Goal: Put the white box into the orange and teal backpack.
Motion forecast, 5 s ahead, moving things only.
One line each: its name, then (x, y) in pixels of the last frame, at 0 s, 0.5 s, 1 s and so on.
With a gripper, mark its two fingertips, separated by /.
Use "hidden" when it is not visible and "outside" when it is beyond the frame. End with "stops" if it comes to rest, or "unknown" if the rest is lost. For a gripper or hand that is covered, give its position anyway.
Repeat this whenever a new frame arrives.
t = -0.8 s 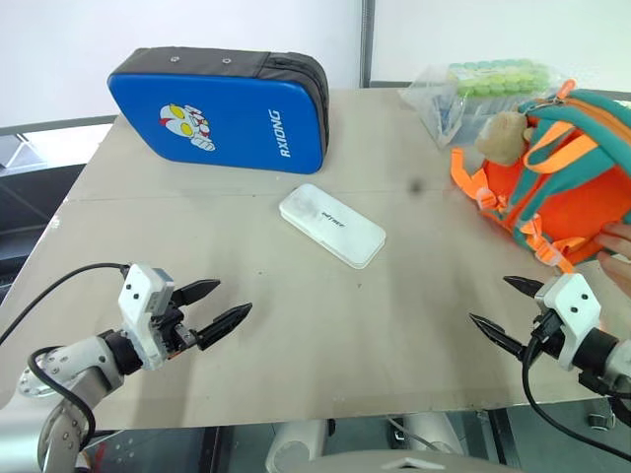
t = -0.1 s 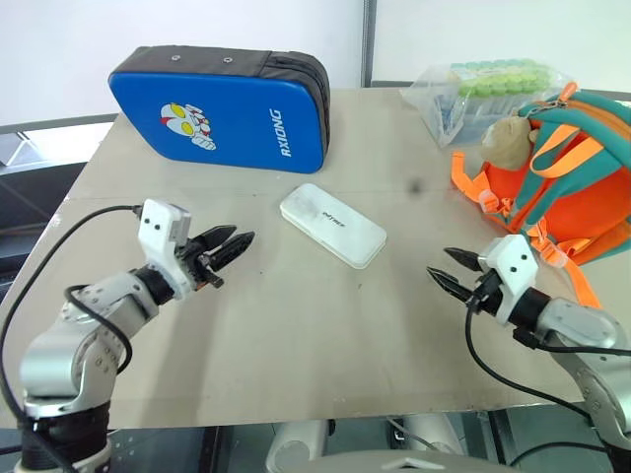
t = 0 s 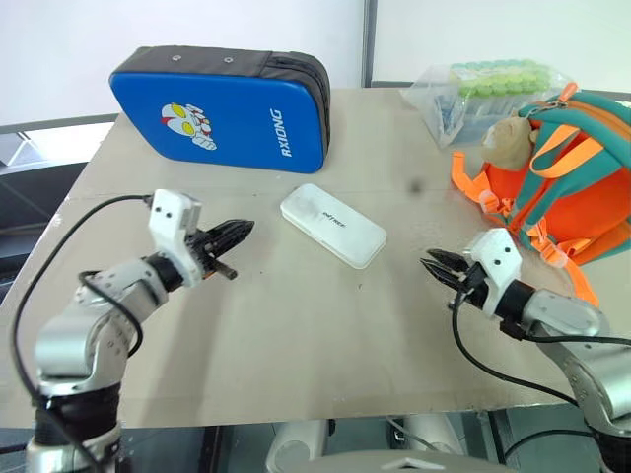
white plastic box: (332, 226) (330, 226) (334, 240) (341, 264) (338, 264) (322, 254) (307, 243) (311, 216) (302, 188) (262, 163) (274, 168)
orange and teal backpack: (565, 175) (565, 175) (565, 175) (565, 175) (565, 175) (565, 175) (565, 175) (565, 170) (533, 168) (475, 181) (463, 198)
beige plush keychain: (509, 143) (501, 140) (497, 138) (497, 138) (497, 138) (497, 138) (497, 138) (502, 130) (468, 125) (399, 155) (396, 206)
left gripper: (254, 223)/(248, 221) (271, 217)/(268, 215) (279, 236)/(277, 233) (272, 280)/(269, 278) (276, 281)/(270, 283) (284, 265)/(279, 269) (292, 249)/(287, 254) (304, 220)/(299, 226) (298, 193)/(294, 200) (260, 173)/(257, 181) (263, 185)/(259, 188)
right gripper: (420, 259)/(427, 250) (395, 248)/(399, 242) (387, 246)/(389, 242) (399, 253)/(400, 249) (405, 250)/(410, 245) (436, 241)/(457, 230) (467, 231)/(505, 214) (508, 199)/(539, 177) (476, 160)/(489, 141) (417, 178)/(424, 176) (434, 246)/(440, 241)

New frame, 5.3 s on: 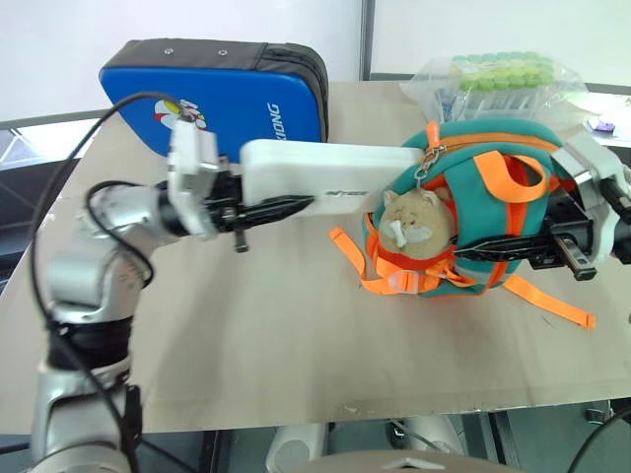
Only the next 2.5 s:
orange and teal backpack: (465, 205) (457, 197) (446, 187) (444, 185) (440, 182) (436, 178)
beige plush keychain: (417, 224) (409, 218) (397, 207) (378, 209) (348, 214) (317, 219)
left gripper: (314, 199)/(308, 191) (345, 205)/(340, 195) (349, 208)/(346, 194) (360, 214)/(355, 207) (337, 215)/(331, 211) (314, 216)/(307, 214)
right gripper: (453, 253)/(457, 248) (442, 237)/(447, 232) (433, 219)/(437, 215) (444, 209)/(448, 204) (455, 196)/(460, 191) (466, 183)/(471, 177)

